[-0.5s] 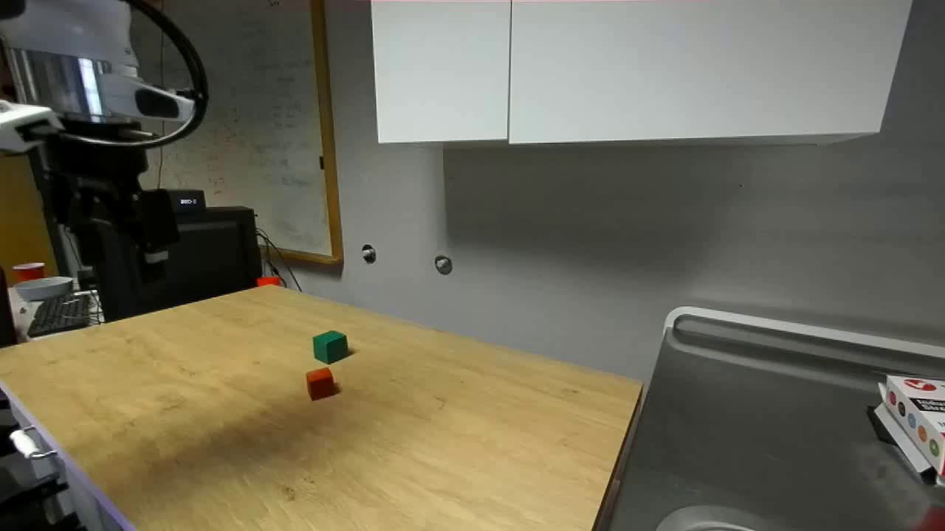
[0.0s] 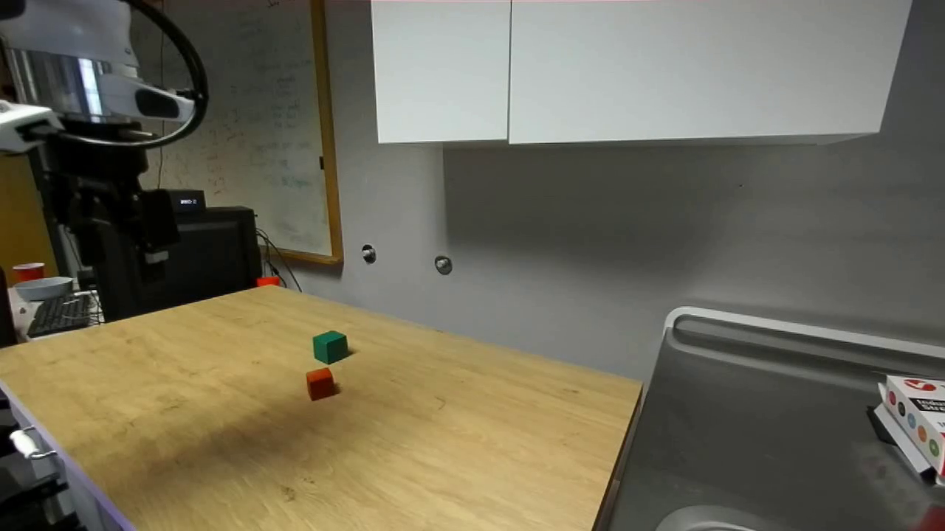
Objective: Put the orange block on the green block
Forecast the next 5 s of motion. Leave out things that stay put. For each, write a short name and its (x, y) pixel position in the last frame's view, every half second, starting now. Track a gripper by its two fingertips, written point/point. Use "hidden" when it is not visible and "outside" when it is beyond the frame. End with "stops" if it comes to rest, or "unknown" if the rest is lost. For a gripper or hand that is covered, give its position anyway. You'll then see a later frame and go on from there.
orange block: (320, 383) (320, 383) (320, 383) (320, 383) (320, 383) (320, 383) (320, 383) (321, 383) (323, 375) (332, 333) (328, 310)
gripper: (151, 284)/(96, 267) (153, 286)/(98, 269) (207, 296)/(162, 278) (277, 301)/(246, 280) (322, 326)/(300, 308) (334, 367)/(317, 347) (319, 385)/(305, 363) (314, 395)/(304, 378) (319, 388)/(313, 377) (332, 342)/(323, 334) (327, 319)/(317, 313)

